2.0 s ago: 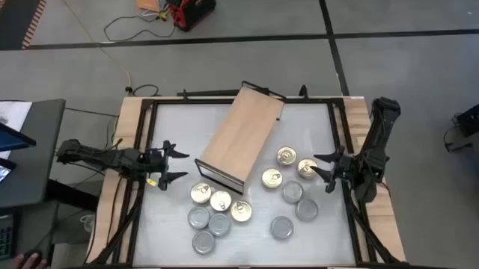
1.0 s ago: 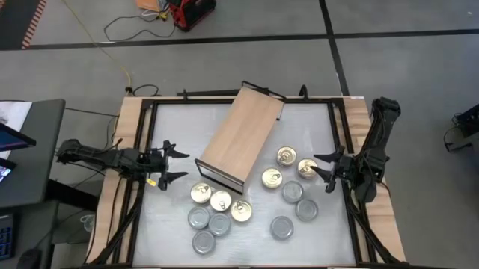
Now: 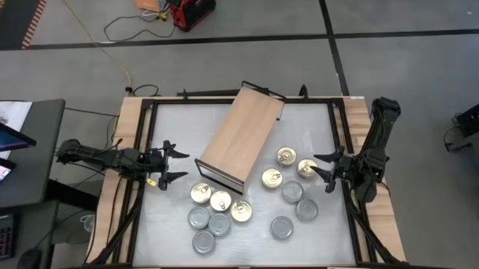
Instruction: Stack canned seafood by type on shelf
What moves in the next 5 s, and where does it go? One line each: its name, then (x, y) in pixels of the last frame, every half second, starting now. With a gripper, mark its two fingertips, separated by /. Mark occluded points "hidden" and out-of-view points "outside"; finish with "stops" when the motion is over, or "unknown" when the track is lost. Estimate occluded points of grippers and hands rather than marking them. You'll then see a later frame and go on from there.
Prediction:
robot's left gripper: (189, 159)/(188, 175) (189, 159)/(188, 174) (189, 159)/(187, 172) (185, 145)/(188, 156) (187, 155)/(186, 169) (185, 154)/(185, 168) (183, 154)/(185, 168) (186, 177)/(188, 191) (186, 178)/(193, 190) (190, 182)/(194, 189) (194, 185)/(197, 189)
robot's right gripper: (311, 166)/(314, 155) (311, 166)/(314, 155) (311, 166)/(314, 156) (311, 166)/(314, 156) (308, 167)/(311, 158) (303, 156)/(306, 146) (290, 157)/(294, 146) (284, 157)/(288, 146) (280, 161)/(284, 149) (272, 164)/(276, 152) (273, 163)/(276, 151)

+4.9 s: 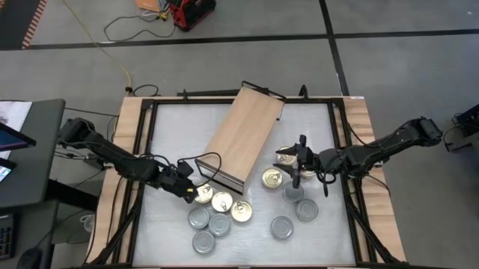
gold-lidded can with blue label: (203, 194) (204, 193) (198, 188) (194, 182) (195, 182) (195, 182) (194, 181) (200, 189) (203, 194) (198, 187) (195, 181)
robot's left gripper: (193, 184)/(197, 189) (194, 186)/(196, 188) (187, 186)/(187, 186) (182, 180)/(182, 180) (188, 179)/(188, 179) (187, 176)/(188, 177) (188, 182)/(198, 189) (186, 176)/(199, 183) stops
robot's right gripper: (273, 164)/(276, 151) (273, 163)/(276, 151) (273, 164)/(276, 151) (273, 164)/(276, 152) (273, 164)/(276, 152) (274, 165)/(277, 152) (275, 165)/(277, 152) (275, 168)/(276, 155) (275, 173)/(275, 159) stops

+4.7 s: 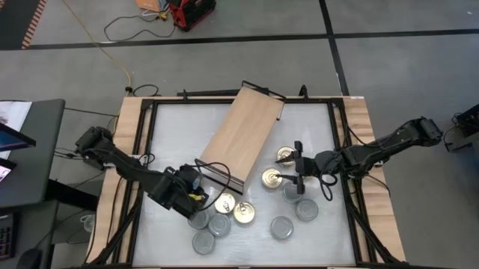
gold-lidded can with blue label: (195, 182) (195, 181) (195, 180) (195, 180) (198, 184) (213, 170) (235, 135) (247, 113) (253, 106) (253, 108) (251, 111)
robot's left gripper: (189, 178)/(201, 187) (183, 178)/(200, 186) (186, 179)/(201, 186) (189, 181)/(197, 186) (191, 182)/(194, 192) (211, 173)/(210, 185) (233, 128)/(231, 138) (246, 108)/(243, 116) (252, 103)/(249, 110) (251, 105)/(246, 114) (247, 105)/(241, 116)
robot's right gripper: (276, 175)/(275, 162) (276, 177)/(276, 164) (276, 177)/(276, 164) (276, 176)/(276, 163) (276, 172)/(276, 159) (279, 159)/(281, 147) (281, 152)/(285, 140) (289, 144)/(295, 132) stops

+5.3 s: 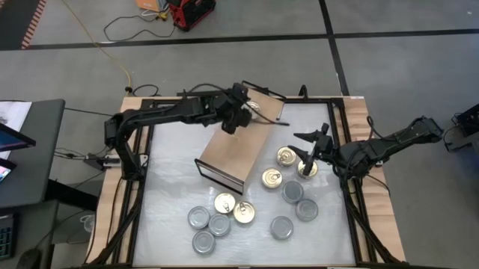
gold-lidded can with purple label: (307, 169) (307, 169) (307, 169) (307, 169) (307, 169) (307, 161) (308, 159) (308, 158) (308, 158) (308, 159) (299, 143)
robot's left gripper: (250, 99)/(245, 112) (245, 137)/(240, 150) (228, 161)/(226, 174) (224, 176)/(223, 189) (217, 180)/(215, 193) (209, 172)/(207, 185) (208, 167)/(208, 180) (208, 167)/(208, 179) (208, 170)/(207, 183) (209, 161)/(210, 173) (208, 140)/(211, 150)
robot's right gripper: (288, 146)/(294, 134) (286, 163)/(289, 153) (302, 164)/(306, 155) (308, 158)/(310, 152) (308, 161)/(309, 156) (309, 150)/(309, 149) (311, 135)/(313, 131) (301, 161)/(307, 145) (307, 162)/(314, 147) (310, 164)/(313, 155) (311, 155)/(314, 145)

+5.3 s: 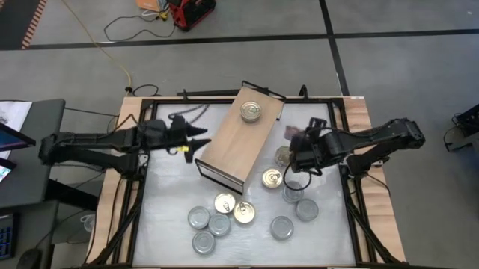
gold-lidded can with purple label: (294, 134) (260, 109) (249, 109) (249, 104) (249, 107) (250, 111) (251, 115) (253, 117) (254, 115) stops
robot's left gripper: (208, 130)/(211, 138) (208, 112)/(210, 120) (219, 108)/(221, 116) (226, 101)/(229, 108) (227, 97)/(229, 105) (223, 98)/(225, 106) (227, 102)/(228, 111) (227, 104)/(228, 112) (227, 105)/(228, 114) (227, 106)/(228, 114) (221, 100)/(222, 109)
robot's right gripper: (299, 140)/(302, 129) (267, 114)/(268, 104) (257, 116)/(257, 107) (256, 109)/(255, 100) (255, 109)/(254, 101) (259, 117)/(259, 108) (260, 123)/(259, 113) (261, 126)/(260, 113) (261, 125)/(259, 111) (261, 124)/(260, 109) (251, 130)/(250, 115)

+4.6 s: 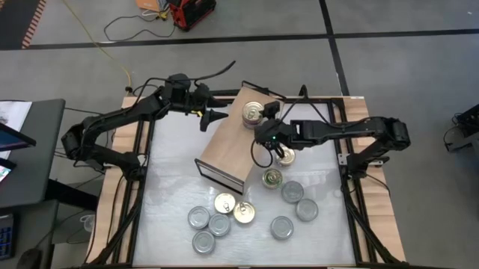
robot's left gripper: (227, 106)/(228, 115) (216, 98)/(218, 108) (212, 102)/(214, 112) (214, 107)/(215, 118) (213, 147)/(211, 159) (211, 174)/(208, 186) (204, 193)/(199, 206) (198, 207)/(191, 218) (201, 199)/(195, 211) stops
robot's right gripper: (260, 126)/(259, 111) (248, 128)/(246, 115) (248, 122)/(247, 109) (247, 123)/(249, 108) (278, 154)/(283, 137) (282, 159)/(286, 145) (284, 153)/(288, 142) (285, 152)/(288, 142) (287, 149)/(288, 146) (295, 146)/(296, 145) (302, 140)/(303, 137)

